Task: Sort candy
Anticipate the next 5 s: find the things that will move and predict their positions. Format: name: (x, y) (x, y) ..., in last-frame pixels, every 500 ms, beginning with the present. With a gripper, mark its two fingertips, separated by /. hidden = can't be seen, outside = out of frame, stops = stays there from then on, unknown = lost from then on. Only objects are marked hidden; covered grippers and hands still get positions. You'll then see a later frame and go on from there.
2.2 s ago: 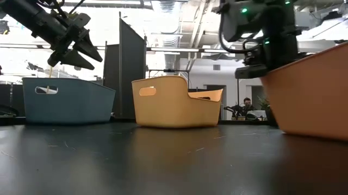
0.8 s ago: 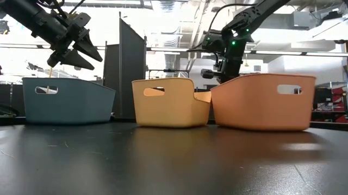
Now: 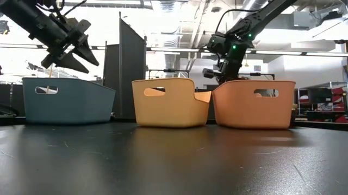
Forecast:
orange plastic bin: (253, 104) (250, 104) (239, 104) (233, 103) (228, 103) (228, 103) (227, 103) (208, 103) (198, 103) (196, 103) (191, 102)
yellow plastic bin: (170, 103) (167, 103) (162, 103) (161, 103) (160, 103) (160, 103) (160, 103) (143, 103) (134, 103) (132, 103) (127, 103)
robot's right gripper: (220, 98)/(221, 98) (212, 91)/(217, 92) (203, 100)/(207, 101) (189, 93)/(192, 95) (214, 82)/(217, 83) (254, 98)/(254, 98) (251, 113)/(251, 113) (233, 117)/(233, 117) (219, 118)/(219, 118) (216, 114)/(216, 114) (209, 108)/(209, 108)

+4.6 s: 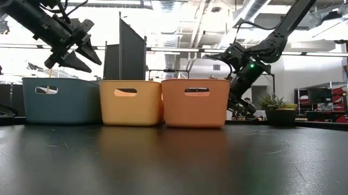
orange plastic bin: (196, 103) (190, 102) (191, 102) (191, 102) (191, 102) (189, 103) stops
yellow plastic bin: (132, 103) (126, 103) stops
robot's left gripper: (91, 71)/(100, 65) (95, 69)/(103, 62) (96, 68)/(104, 60) (96, 68)/(104, 60) (96, 68)/(104, 61) (96, 69)/(103, 61) (95, 69)/(103, 61) (91, 79)/(100, 74) (103, 35)/(104, 31) (86, 16)/(86, 16) (84, 52)/(84, 52)
robot's right gripper: (214, 112)/(214, 112) (209, 108)/(209, 108) (209, 94)/(209, 94) (193, 51)/(193, 51) (206, 73)/(206, 73) (181, 95)/(181, 95) (190, 92)/(190, 92) (201, 82)/(201, 82) (205, 15)/(205, 15) (232, 38)/(232, 38) (251, 53)/(251, 53)

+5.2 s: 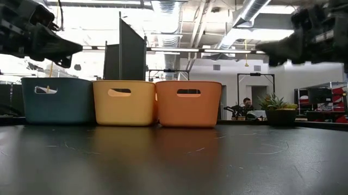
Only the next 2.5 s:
robot's left gripper: (81, 52)/(81, 52) (68, 42)/(68, 42) (57, 41)/(57, 41) stops
robot's right gripper: (256, 48)/(256, 48) (284, 30)/(284, 30) (287, 38)/(287, 38) (286, 39)/(284, 40) stops

